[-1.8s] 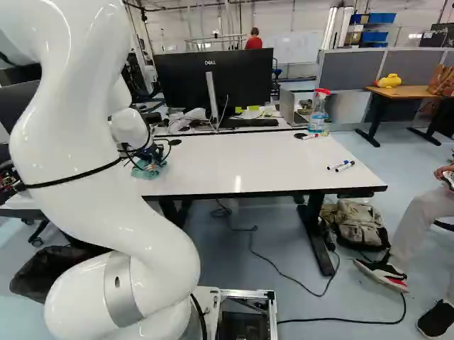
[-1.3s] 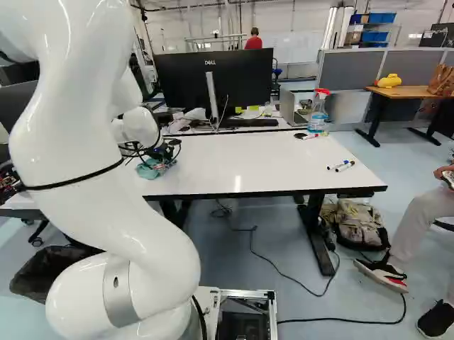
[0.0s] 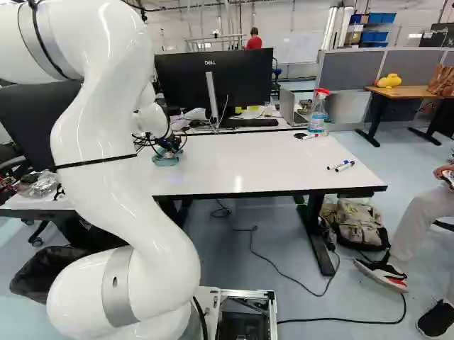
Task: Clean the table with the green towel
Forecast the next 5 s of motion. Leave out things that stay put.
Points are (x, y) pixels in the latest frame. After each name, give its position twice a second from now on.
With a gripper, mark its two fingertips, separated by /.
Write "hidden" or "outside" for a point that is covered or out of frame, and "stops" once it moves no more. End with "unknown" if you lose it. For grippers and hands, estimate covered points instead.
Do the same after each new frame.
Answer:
green towel: (167, 157) (161, 158) (154, 162) (147, 167) (145, 170) (147, 172) (150, 173) (155, 174) (159, 172) (159, 166) (156, 162)
robot's right gripper: (177, 151)/(179, 150) (168, 152)/(170, 151) (159, 156)/(162, 155) (154, 161)/(157, 160) (153, 165)/(156, 164) (155, 160)/(158, 159) (162, 161)/(165, 161) (169, 164)/(172, 164) (169, 163)/(172, 163) (164, 152)/(168, 151) (157, 149)/(160, 149)

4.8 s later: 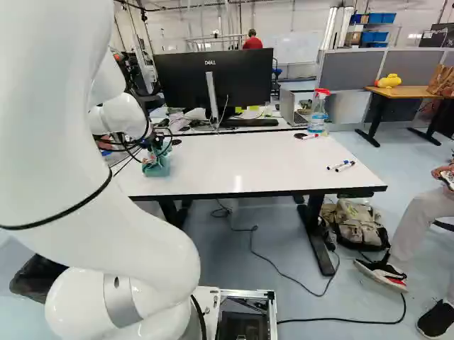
robot's right gripper: (160, 150)/(163, 150) (155, 148)/(158, 147) (155, 147)/(158, 147) (159, 146)/(162, 145) (161, 146)/(164, 145) (163, 152)/(166, 151) (165, 158)/(168, 158) (165, 158)/(168, 158) (165, 160)/(168, 159) (165, 162)/(168, 162) (167, 163)/(170, 163)

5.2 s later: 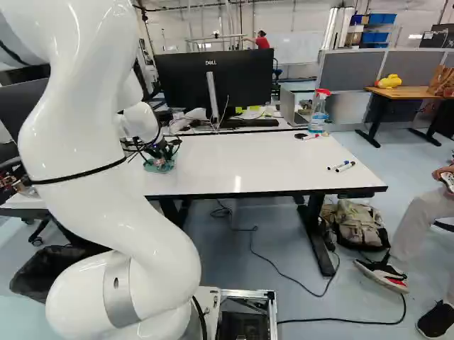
green towel: (160, 164) (166, 161) (168, 158) (163, 158) (154, 161) (145, 165) (145, 168) (153, 168) (160, 163) (165, 158) (163, 157)
robot's right gripper: (170, 162)/(173, 162) (179, 158)/(182, 158) (179, 154)/(182, 153) (171, 154)/(174, 153) (161, 157)/(164, 157) (155, 163)/(158, 162) (155, 167)/(158, 166) (166, 165)/(169, 164) (173, 159)/(176, 159) (177, 154)/(180, 154) (172, 153)/(174, 152)

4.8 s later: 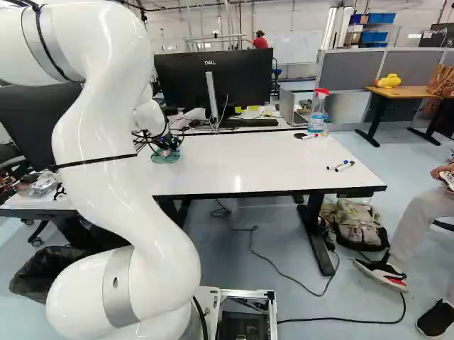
green towel: (166, 156) (158, 159) (152, 161) (151, 164) (152, 166) (159, 166) (166, 167) (173, 168) (175, 167) (186, 164) (197, 162)
robot's right gripper: (174, 153)/(177, 152) (166, 155)/(168, 155) (160, 160)/(163, 159) (160, 165)/(163, 164) (160, 161)/(163, 161) (168, 157)/(171, 157) (177, 159)/(180, 158) (182, 160)/(185, 160) (182, 159)/(186, 158) (191, 154)/(194, 153) (203, 152)/(206, 152)

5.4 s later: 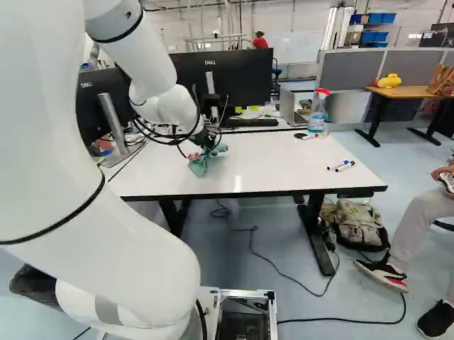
green towel: (206, 159) (216, 155) (220, 153) (220, 154) (219, 155) (221, 157) (223, 159) stops
robot's right gripper: (211, 150)/(215, 150) (221, 145)/(224, 146) (226, 144)/(228, 144) (224, 146)/(227, 146) (223, 147)/(226, 148) (218, 147)/(232, 147) (210, 145)/(238, 147) stops

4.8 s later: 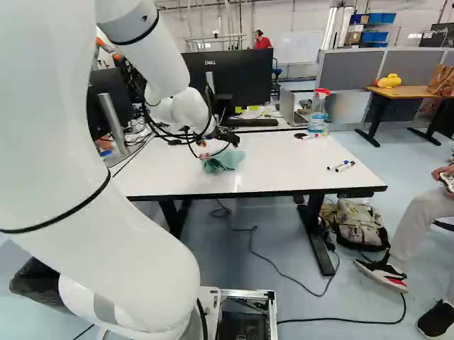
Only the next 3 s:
robot's right gripper: (209, 146)/(237, 148) (208, 148)/(236, 149) (205, 152)/(233, 153) (200, 156)/(230, 157) (197, 160)/(227, 160) (194, 162)/(226, 162) (194, 163)/(225, 163)

